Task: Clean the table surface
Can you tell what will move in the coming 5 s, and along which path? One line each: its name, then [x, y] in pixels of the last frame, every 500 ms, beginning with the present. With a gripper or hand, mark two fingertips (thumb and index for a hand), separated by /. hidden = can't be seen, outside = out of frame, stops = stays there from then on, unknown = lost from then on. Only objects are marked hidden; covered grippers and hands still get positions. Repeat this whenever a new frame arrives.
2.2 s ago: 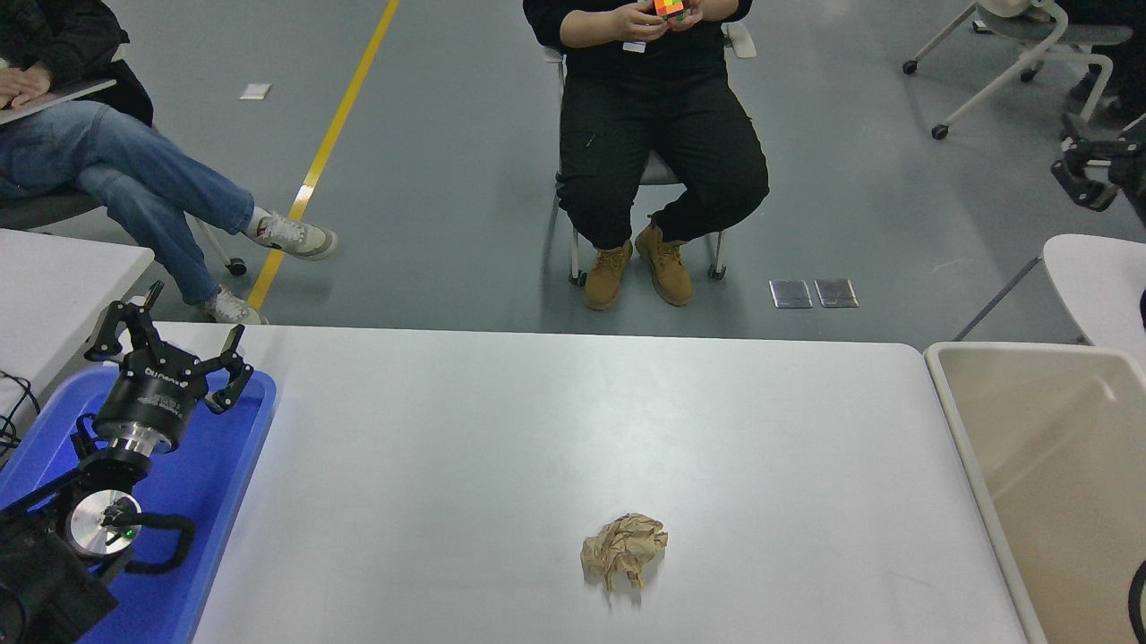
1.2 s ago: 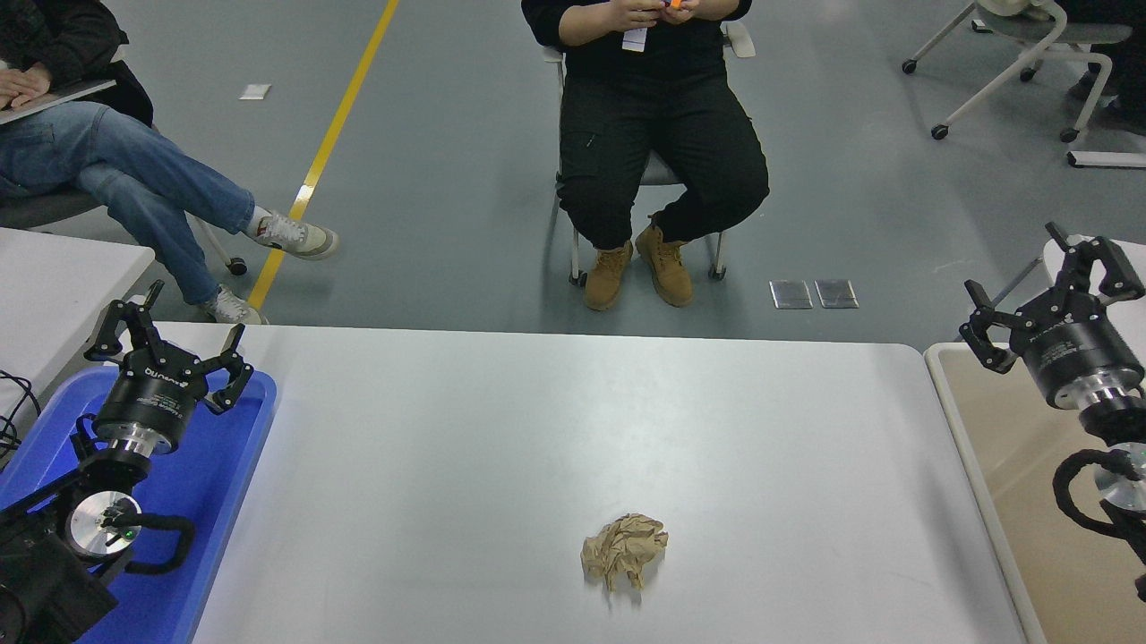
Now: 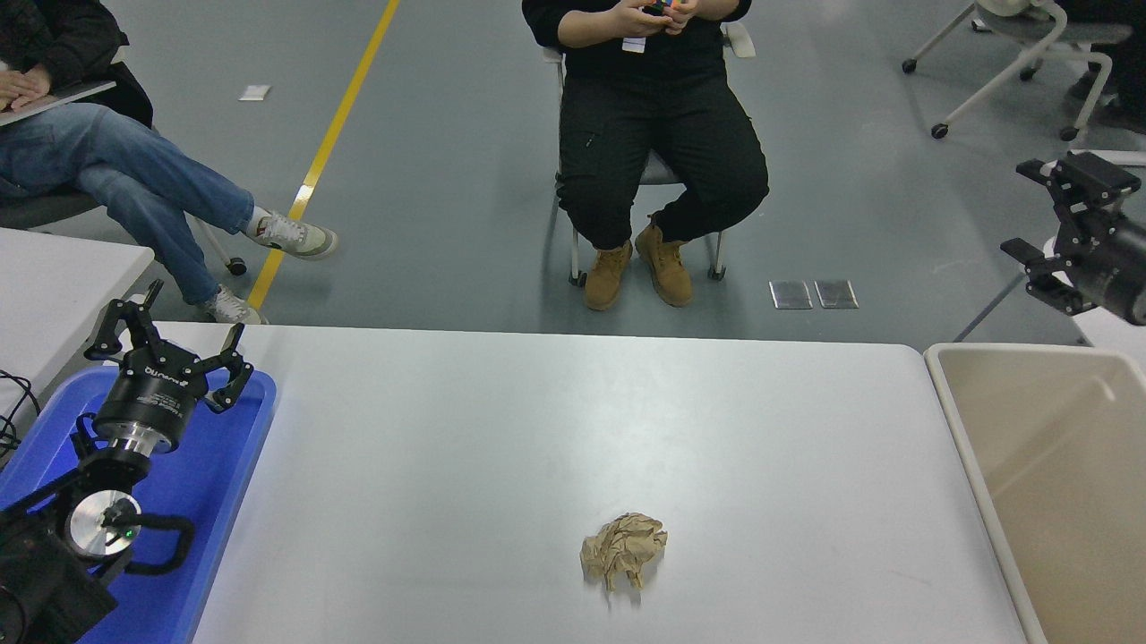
robot's right gripper: [1026, 154]/[1009, 226] [852, 135]/[892, 174] [713, 295]/[762, 283] [656, 427]/[698, 395] [626, 509]/[666, 475] [616, 536]/[658, 503] [610, 548]/[652, 515] [607, 562]/[649, 527] [603, 563]/[644, 527] [604, 562]/[630, 538] [624, 552]/[624, 552]

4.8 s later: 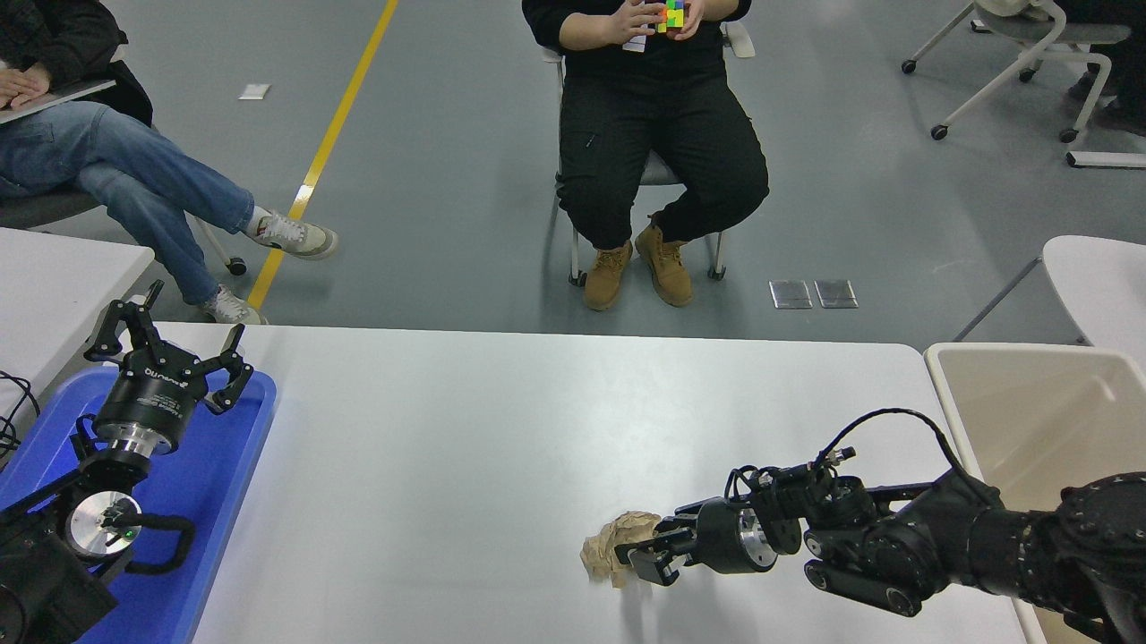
crumpled brown paper: [621, 547] [612, 529] [595, 473] [585, 361] [612, 229] [778, 148] [1008, 145] hidden hidden hidden [1135, 442]
left hand of person with cube: [648, 0]/[666, 7] [650, 0]/[665, 9] [648, 5]/[664, 21] [648, 1]/[660, 16] [648, 4]/[664, 20] [648, 2]/[659, 16] [648, 0]/[661, 9] [650, 3]/[662, 18] [651, 5]/[664, 20] [642, 4]/[658, 30] [647, 2]/[662, 18]
robot's right gripper: [621, 556]/[623, 553] [614, 542]/[614, 542] [591, 491]/[591, 491] [577, 388]/[577, 388] [602, 232]/[602, 232] [791, 144]/[791, 144] [1007, 150]/[1007, 150] outside outside outside outside

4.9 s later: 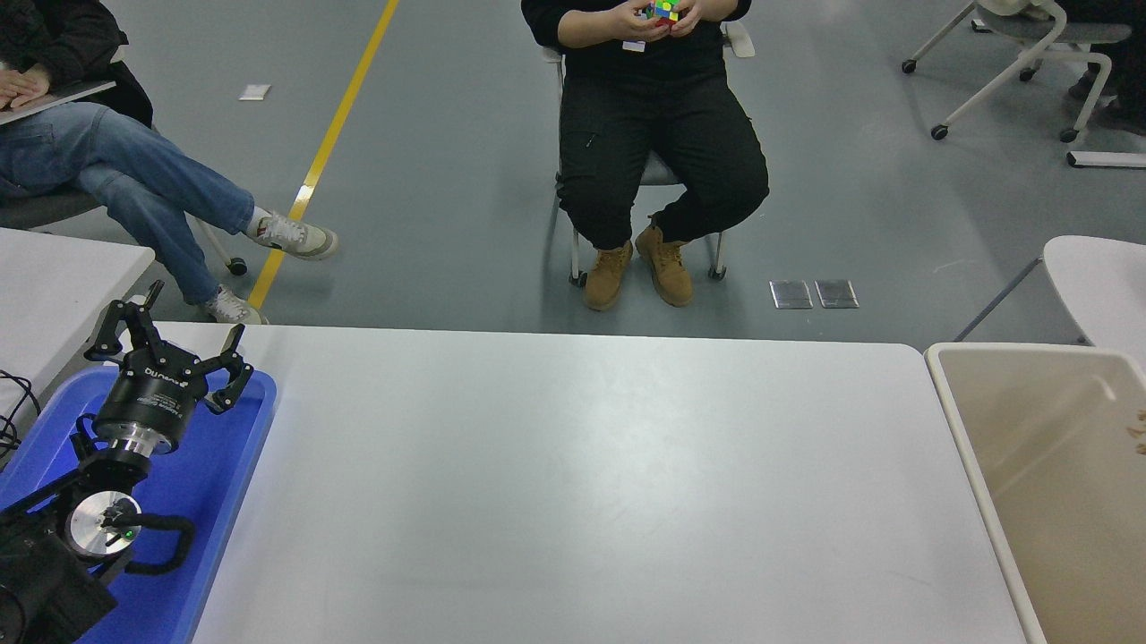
crumpled brown paper: [1144, 433] [1107, 471] [1079, 487] [1079, 485] hidden hidden hidden hidden hidden hidden hidden
robot's right gripper: outside [1113, 479]/[1113, 479] [1072, 485]/[1072, 485] [1059, 470]/[1074, 499] [1078, 447]/[1112, 513] outside outside outside outside/[1119, 50] [1050, 138]/[967, 198] [973, 210]/[907, 264]

